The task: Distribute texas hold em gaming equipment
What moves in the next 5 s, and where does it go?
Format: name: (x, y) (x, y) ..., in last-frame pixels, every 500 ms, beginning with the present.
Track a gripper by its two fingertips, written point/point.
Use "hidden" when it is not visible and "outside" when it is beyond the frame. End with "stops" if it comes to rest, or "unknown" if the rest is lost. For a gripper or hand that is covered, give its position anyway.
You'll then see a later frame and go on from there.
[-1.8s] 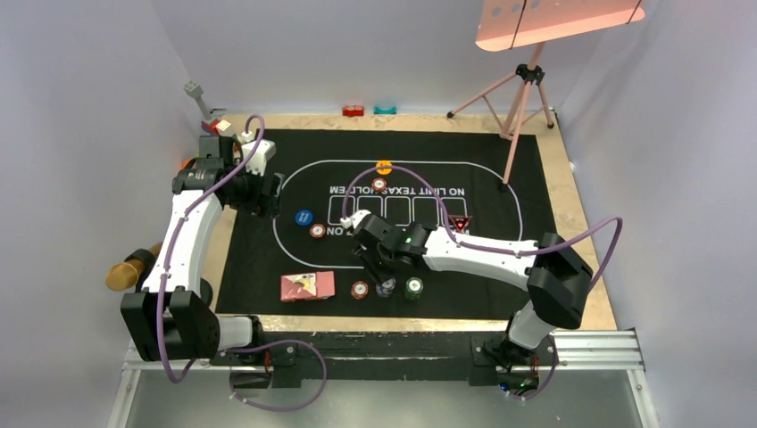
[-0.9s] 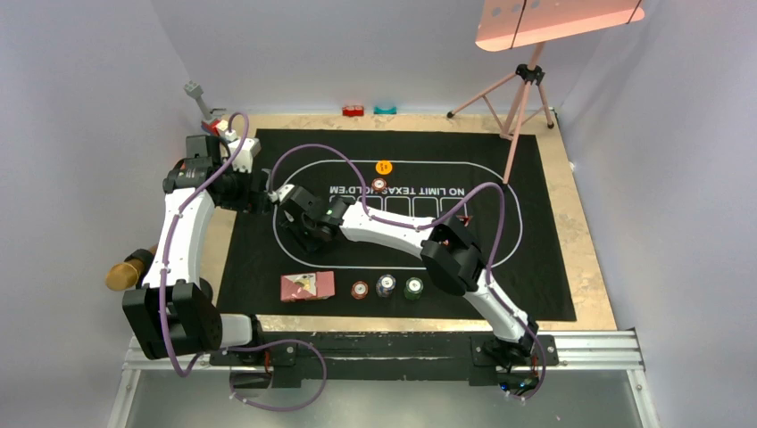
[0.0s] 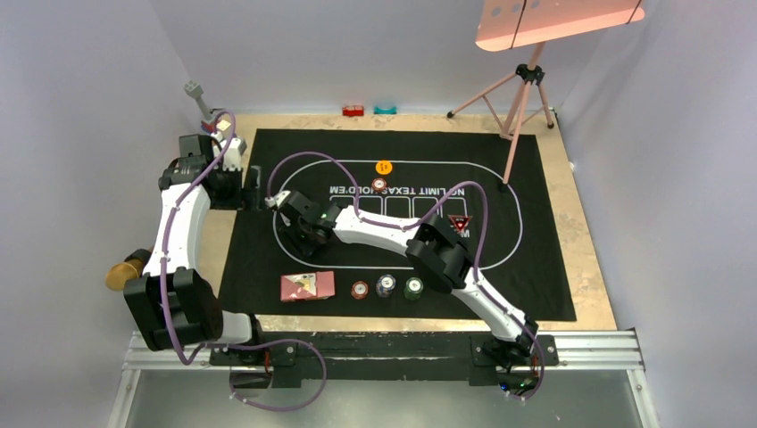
blue-and-white poker chip stack: (386, 285) (386, 285) (386, 285) (386, 285) hidden hidden hidden hidden hidden hidden (400, 183)
right gripper: (303, 255)/(317, 245) (301, 256)/(320, 245) (313, 250)/(336, 237) (333, 254)/(357, 240) (361, 279)/(381, 265) (380, 294)/(396, 281) (382, 288)/(396, 278) (386, 262)/(400, 255) (393, 200)/(408, 198) (391, 183)/(406, 182) (387, 184)/(409, 182)

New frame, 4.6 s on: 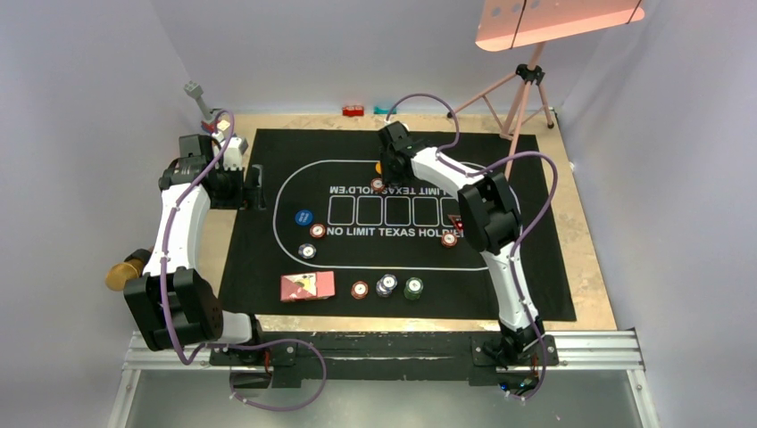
red-and-black triangular marker: (459, 223) (459, 223) (459, 223) (459, 223) (461, 225) (467, 243) (469, 251) stops
red poker chip stack: (450, 239) (450, 239) (450, 239) (450, 239) (450, 239) (450, 239) (449, 240) (448, 240) (448, 245) (447, 250) (447, 258)
right gripper: (389, 183)/(405, 181) (386, 184)/(410, 182) (405, 182)/(429, 182) (424, 202)/(448, 202) (441, 218)/(462, 219) (454, 232)/(474, 235) (449, 223)/(469, 225) (436, 221)/(458, 224) (432, 232)/(455, 233) (431, 242)/(453, 243) (420, 239)/(444, 239)

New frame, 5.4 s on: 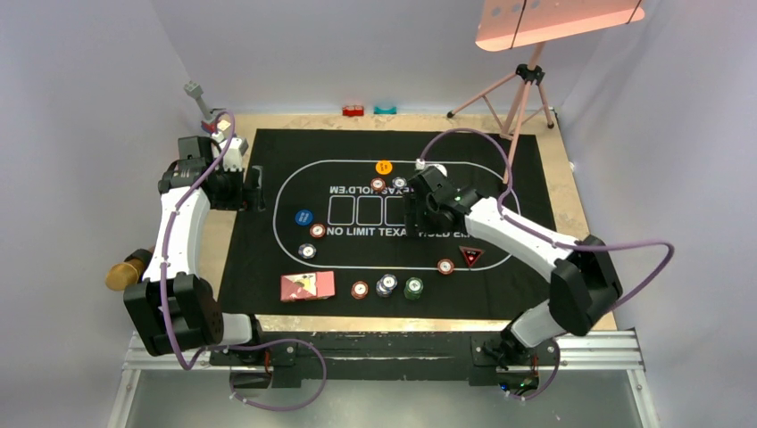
blue-and-white poker chip stack: (389, 281) (389, 281) (389, 281) hidden hidden hidden hidden hidden (470, 236) (472, 234) hidden
right gripper: (410, 235)/(435, 234) (374, 278)/(398, 263) (375, 288)/(399, 273) (380, 291)/(398, 278) (384, 290)/(398, 279) (398, 259)/(413, 251) (419, 240)/(435, 236) (442, 237)/(459, 237) (459, 233)/(483, 238) (452, 218)/(481, 222) (404, 263)/(431, 259)

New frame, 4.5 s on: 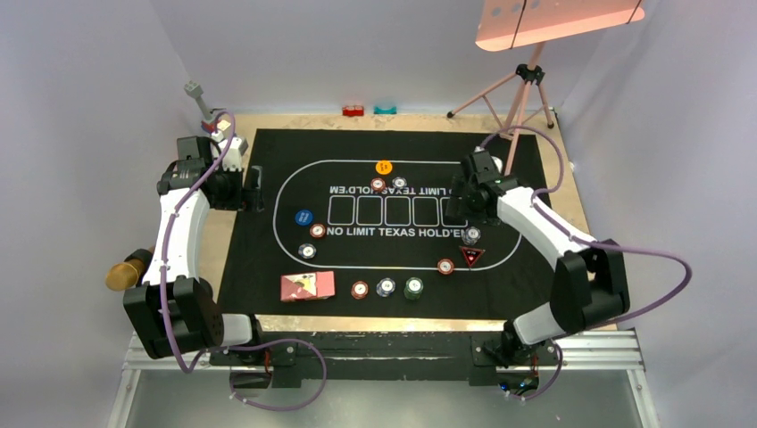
green poker chip stack: (414, 286) (414, 286) (414, 286) hidden hidden hidden hidden hidden (332, 245) stops
right gripper: (452, 216)/(480, 221) (400, 267)/(427, 262) (399, 286)/(424, 277) (405, 294)/(422, 285) (406, 290)/(422, 281) (372, 255)/(387, 248) (340, 253)/(355, 244) (327, 250)/(341, 240) (323, 251)/(344, 239) (325, 236)/(348, 225) (393, 263)/(419, 255)

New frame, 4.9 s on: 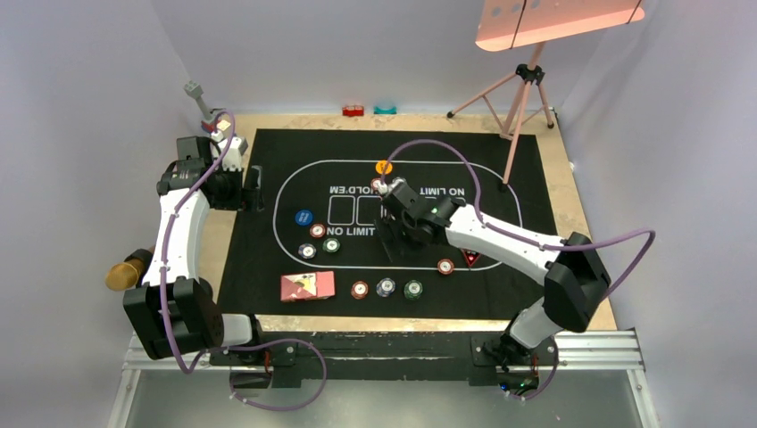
green poker chip stack: (413, 290) (413, 290) (413, 290) hidden hidden hidden (419, 169) (417, 173) (416, 174) hidden (416, 174)
right gripper: (392, 260)/(418, 252) (401, 287)/(426, 278) (403, 294)/(423, 285) (404, 295)/(421, 286) (404, 271)/(420, 265) (407, 203)/(423, 201) (410, 173)/(426, 171) (407, 171)/(429, 170) (408, 165)/(433, 165) (394, 232)/(420, 228) (398, 289)/(423, 280)

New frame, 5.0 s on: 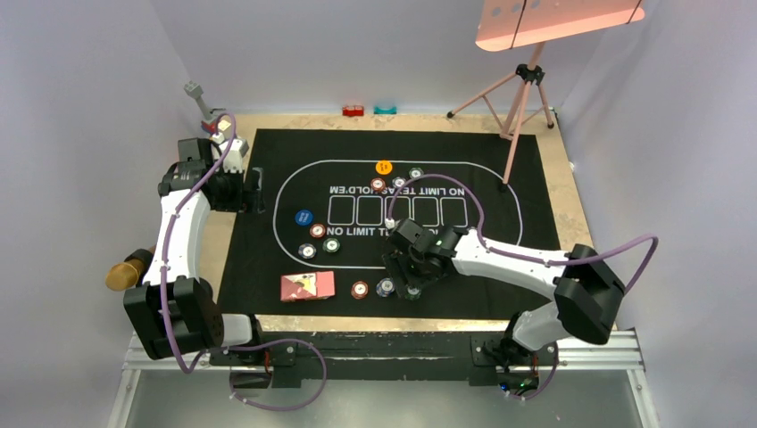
green poker chip stack: (413, 291) (413, 291) hidden hidden hidden (446, 247) stops
left gripper: (258, 213)/(241, 212) (258, 213)/(241, 212) (258, 213)/(241, 212) (258, 213)/(241, 212) (259, 213)/(242, 212) (260, 213)/(243, 212) (263, 215)/(246, 214) (278, 256)/(262, 249) (290, 281)/(278, 266) (300, 296)/(293, 274) (305, 300)/(301, 275)
right gripper: (399, 293)/(423, 284) (399, 298)/(423, 288) (402, 293)/(421, 284) (421, 260)/(438, 257) (435, 241)/(451, 241) (434, 245)/(457, 245) (433, 240)/(459, 241) (423, 220)/(449, 222) (416, 215)/(442, 215) (410, 216)/(436, 215) (407, 213)/(433, 212)

